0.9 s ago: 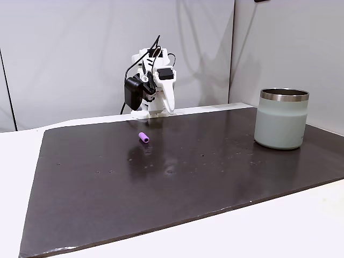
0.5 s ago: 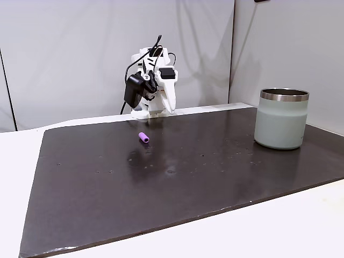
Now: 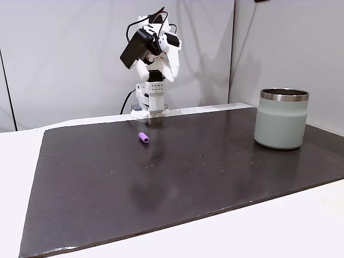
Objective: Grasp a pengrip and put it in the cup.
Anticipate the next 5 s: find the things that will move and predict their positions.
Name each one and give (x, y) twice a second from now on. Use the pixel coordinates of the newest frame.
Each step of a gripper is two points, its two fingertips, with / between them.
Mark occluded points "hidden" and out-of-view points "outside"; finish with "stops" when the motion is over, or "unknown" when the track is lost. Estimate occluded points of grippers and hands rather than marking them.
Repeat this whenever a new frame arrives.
purple pen grip: (144, 138) (144, 138) (144, 138) (144, 138) (144, 138) (144, 138) (142, 138) (143, 133) (165, 105) (216, 77) (259, 74)
white robot gripper: (173, 82)/(176, 77) (156, 82)/(162, 80) (147, 101)/(164, 98) (140, 113)/(167, 111) (134, 127)/(162, 125) (134, 135)/(159, 134) (134, 141)/(150, 141) (138, 136)/(148, 136) (161, 108)/(171, 108) (211, 81)/(222, 80) (255, 77)/(265, 74)

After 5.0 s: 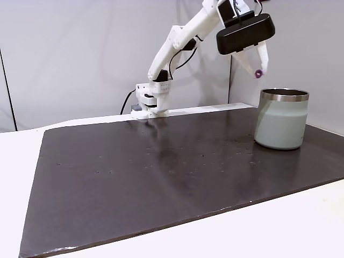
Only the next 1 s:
white robot gripper: (255, 77)/(265, 74) (267, 77)/(284, 69) (279, 77)/(302, 64)

